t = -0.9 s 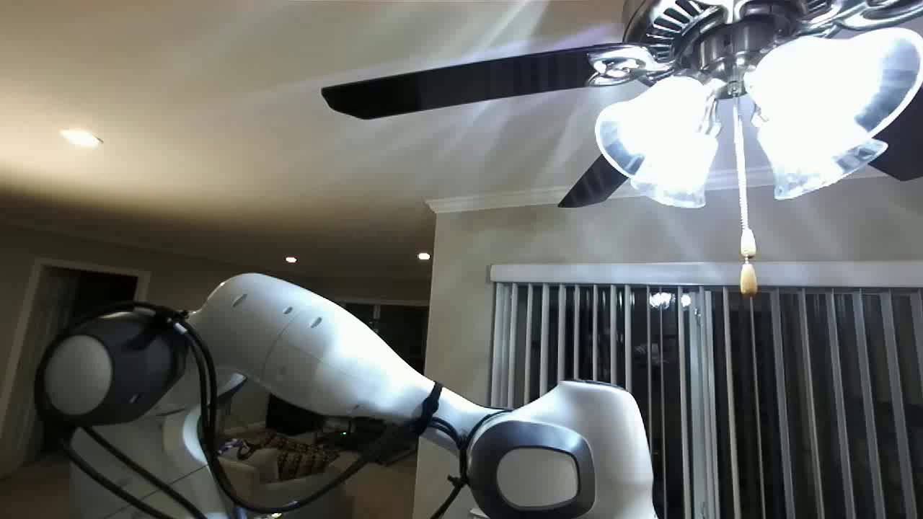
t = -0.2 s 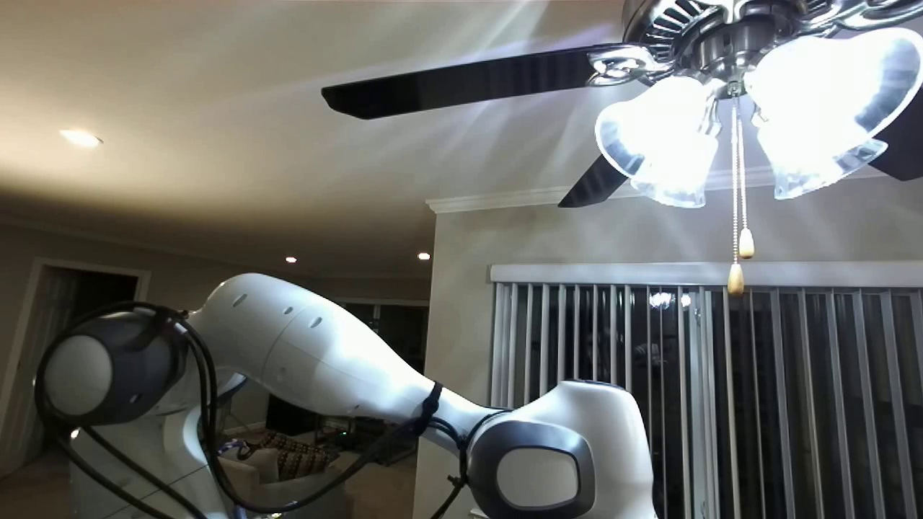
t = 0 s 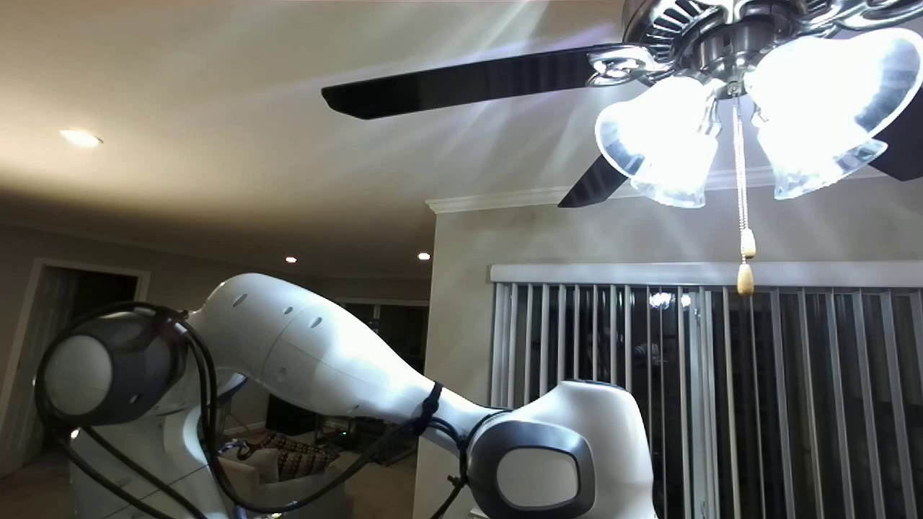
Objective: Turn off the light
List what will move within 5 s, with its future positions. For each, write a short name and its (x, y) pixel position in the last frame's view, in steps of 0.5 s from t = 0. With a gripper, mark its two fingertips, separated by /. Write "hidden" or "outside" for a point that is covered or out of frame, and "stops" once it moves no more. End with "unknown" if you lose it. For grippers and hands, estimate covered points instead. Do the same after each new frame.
gripper: outside outside outside (633, 486)/(599, 468) (667, 373)/(636, 363) (694, 350)/(660, 342) (693, 350)/(659, 342) (711, 331)/(679, 327) (734, 276)/(710, 281) (730, 265)/(714, 273) (735, 277)/(717, 284)

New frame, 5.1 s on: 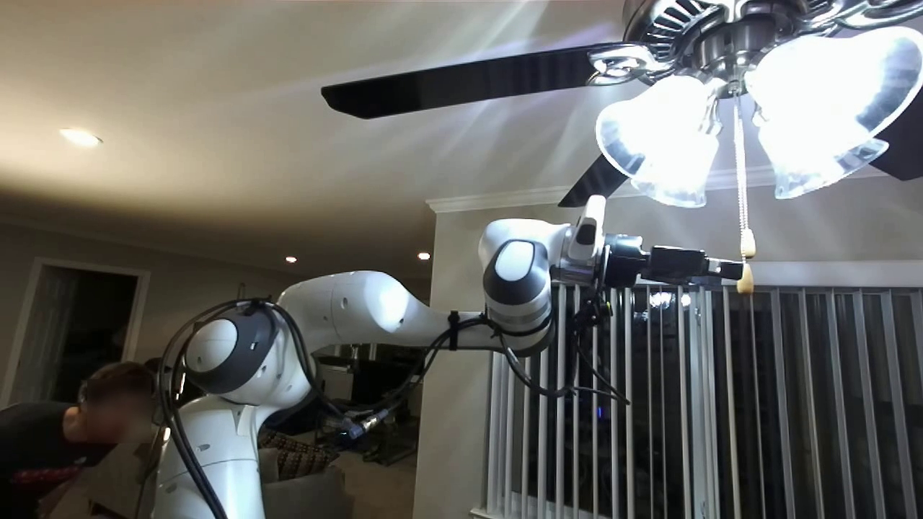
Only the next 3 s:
wooden pull-chain knob: (746, 278) (748, 278) (750, 278) (747, 278) (746, 281) hidden (754, 244)
gripper: (743, 272)/(723, 279) (788, 262)/(765, 270) (800, 271)/(781, 277) (794, 274)/(786, 276) (782, 284)/(780, 285) (803, 327)/(801, 327) (799, 336)/(786, 336)

